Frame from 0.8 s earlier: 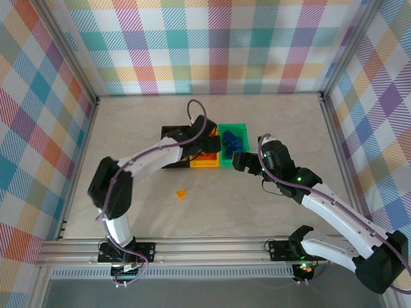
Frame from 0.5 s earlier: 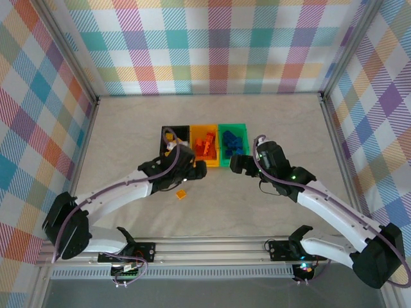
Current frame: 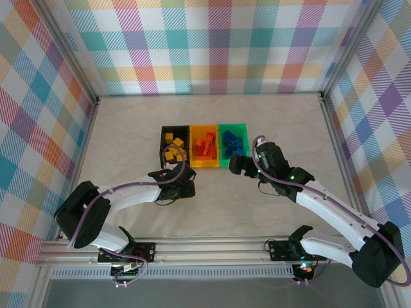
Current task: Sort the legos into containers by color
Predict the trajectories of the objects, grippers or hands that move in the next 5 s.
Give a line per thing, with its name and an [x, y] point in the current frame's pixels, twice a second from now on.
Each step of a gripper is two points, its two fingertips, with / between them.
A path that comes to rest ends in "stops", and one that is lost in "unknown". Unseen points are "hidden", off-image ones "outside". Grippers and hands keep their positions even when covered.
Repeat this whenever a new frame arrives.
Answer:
yellow lego brick: hidden [179, 205] [178, 225] [178, 225] [178, 225] hidden hidden hidden hidden hidden [180, 143]
robot's left gripper: [173, 191]/[189, 189] [176, 193]/[184, 192] [175, 185]/[192, 183] [167, 214]/[187, 214] [172, 223]/[185, 224] [172, 223]/[180, 224] [179, 185]/[186, 184] [180, 140]/[187, 138] [170, 134]/[190, 128] [151, 135]/[174, 133] [128, 149]/[150, 146]
robot's right gripper: [233, 161]/[252, 164] [233, 161]/[252, 164] [233, 162]/[252, 164] [234, 165]/[254, 168] [234, 166]/[254, 168] [235, 167]/[255, 169] [236, 166]/[256, 169] [238, 165]/[258, 168] [239, 164]/[260, 168] [249, 156]/[272, 159] [260, 155]/[284, 157]

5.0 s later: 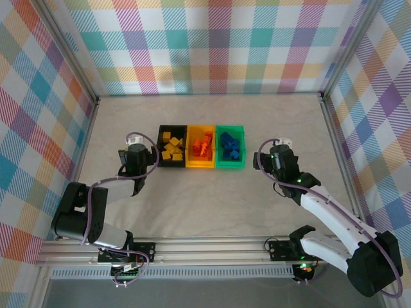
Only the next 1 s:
robot's right gripper: [260, 155]/[284, 157] [273, 154]/[296, 155] [276, 148]/[297, 150]

